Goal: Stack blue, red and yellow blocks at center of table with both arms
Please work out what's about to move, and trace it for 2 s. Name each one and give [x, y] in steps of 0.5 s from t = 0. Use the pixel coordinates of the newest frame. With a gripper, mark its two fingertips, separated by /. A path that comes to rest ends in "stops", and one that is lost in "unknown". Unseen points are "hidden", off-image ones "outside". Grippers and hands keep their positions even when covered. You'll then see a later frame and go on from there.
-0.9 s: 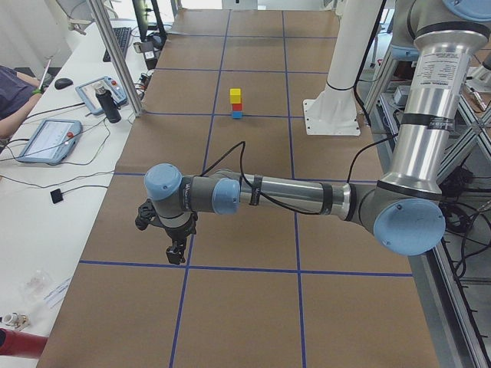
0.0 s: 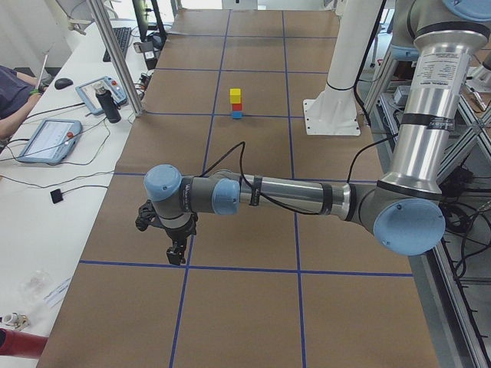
robot's left gripper: [182, 261]/[193, 236] [184, 264]/[194, 238] [190, 270]/[200, 243] [194, 274]/[203, 247] [194, 275]/[203, 247]

